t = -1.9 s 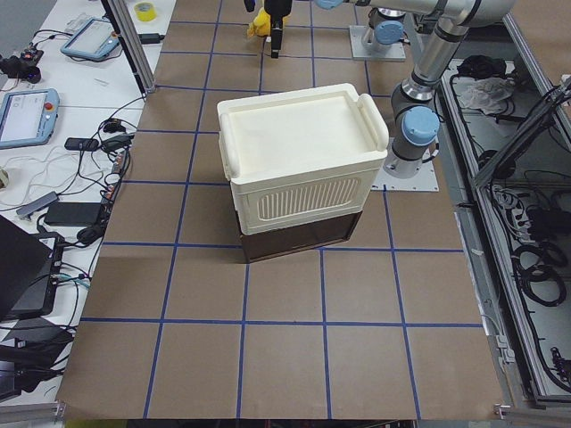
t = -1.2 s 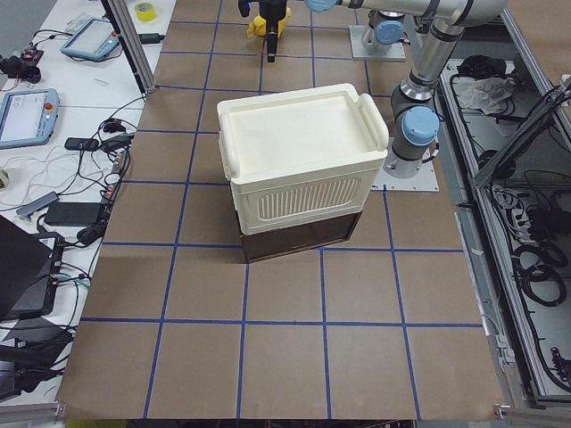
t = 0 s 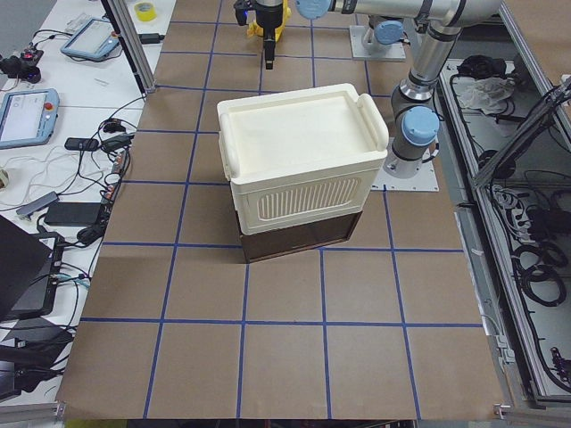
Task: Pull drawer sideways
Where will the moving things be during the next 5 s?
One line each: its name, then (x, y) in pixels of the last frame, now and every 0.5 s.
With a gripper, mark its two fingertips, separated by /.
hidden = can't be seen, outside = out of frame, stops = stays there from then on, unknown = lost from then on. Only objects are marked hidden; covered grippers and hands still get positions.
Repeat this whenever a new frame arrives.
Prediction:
black robot gripper: (269, 69)/(269, 63) (270, 91)/(270, 85) (271, 113)/(271, 107) (273, 132)/(273, 125) (276, 148)/(276, 141) (279, 163)/(279, 155) (279, 165)/(279, 157) stops

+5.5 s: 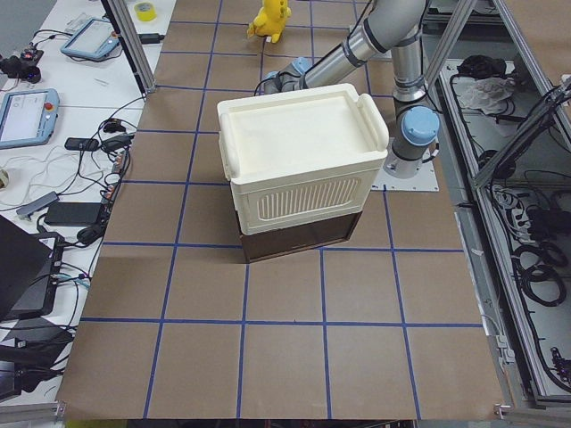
black robot gripper: (278, 165)/(278, 161) (277, 164)/(277, 160) (277, 163)/(277, 159) (275, 156)/(275, 152) (274, 148)/(274, 144) (271, 140)/(271, 136) (269, 134)/(269, 130) (267, 130)/(267, 125) (265, 126)/(265, 120) (263, 109)/(263, 103) (261, 78)/(261, 72)

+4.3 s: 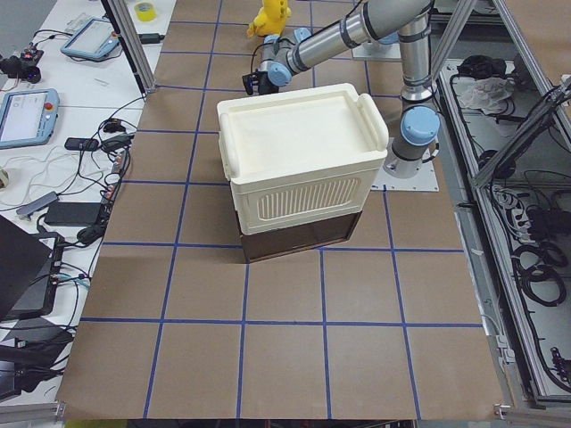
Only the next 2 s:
black robot gripper: (264, 124)/(264, 118) (262, 93)/(262, 87) (260, 65)/(261, 59) (267, 62)/(268, 56) (273, 58)/(274, 53)

